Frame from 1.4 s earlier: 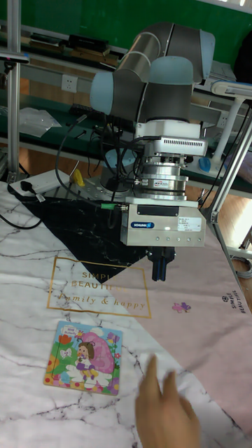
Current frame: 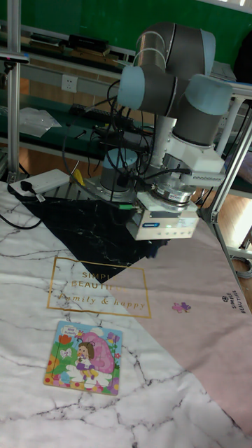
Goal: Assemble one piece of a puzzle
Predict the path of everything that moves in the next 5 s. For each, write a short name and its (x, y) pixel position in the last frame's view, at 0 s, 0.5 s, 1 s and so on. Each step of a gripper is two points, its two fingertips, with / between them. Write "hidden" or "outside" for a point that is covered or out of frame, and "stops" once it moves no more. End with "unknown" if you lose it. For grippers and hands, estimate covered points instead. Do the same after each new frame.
robot gripper: (148, 257)/(154, 257) (150, 260)/(161, 259) (153, 262)/(167, 261) (155, 264)/(174, 263) (162, 273)/(182, 274) (170, 283)/(189, 284) (175, 290)/(196, 292) (177, 293)/(201, 295) (179, 296)/(206, 298) (188, 300)/(211, 302) (184, 300)/(205, 302)

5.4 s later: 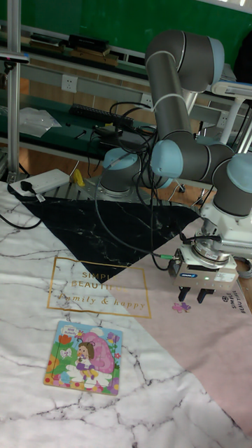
robot gripper: (181, 301)/(200, 303) (179, 299)/(198, 300) (178, 297)/(196, 298) (178, 300)/(196, 301) (177, 303)/(195, 304) (176, 305)/(195, 307) (172, 305)/(198, 308) (171, 306)/(197, 309) (171, 307)/(197, 309) stops

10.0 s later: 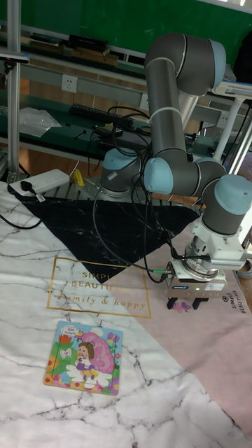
pink and purple puzzle piece: (182, 307) (182, 307) (182, 307) (182, 307) (182, 307) (182, 307) (182, 307) (182, 307) (181, 306) (175, 306) (164, 310)
robot gripper: (170, 309)/(195, 309) (170, 309)/(195, 309) (172, 309)/(193, 310) (172, 309)/(193, 310) (170, 309)/(195, 309) (171, 309)/(194, 310) (172, 309)/(193, 310) (171, 309)/(192, 310) (171, 309)/(191, 309) (165, 309)/(185, 309) (153, 313)/(175, 313)

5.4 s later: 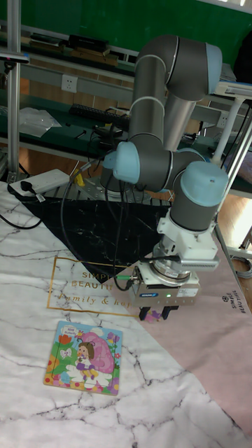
pink and purple puzzle piece: (152, 316) (150, 324) (148, 332) (142, 345) (139, 353) stops
robot gripper: (141, 320)/(164, 319) (139, 327)/(162, 327) (136, 335)/(159, 335) (137, 336)/(158, 337) (142, 336)/(162, 335) (153, 332)/(172, 329) (165, 322)/(182, 319) (176, 312)/(192, 308) (184, 306)/(199, 302) (188, 303)/(204, 299) (179, 313)/(195, 307)

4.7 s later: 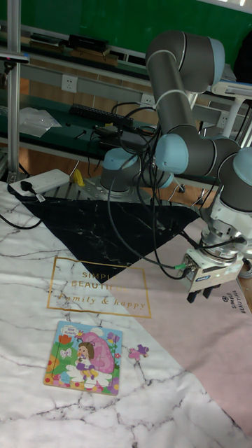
robot gripper: (190, 302)/(206, 298) (172, 320)/(188, 313) (159, 331)/(175, 324) (150, 339)/(167, 332) (140, 347)/(158, 339) (136, 354)/(151, 343) (133, 360)/(143, 346) (135, 362)/(141, 346) (143, 361)/(142, 345) (143, 357)/(140, 341) (141, 354)/(138, 338)

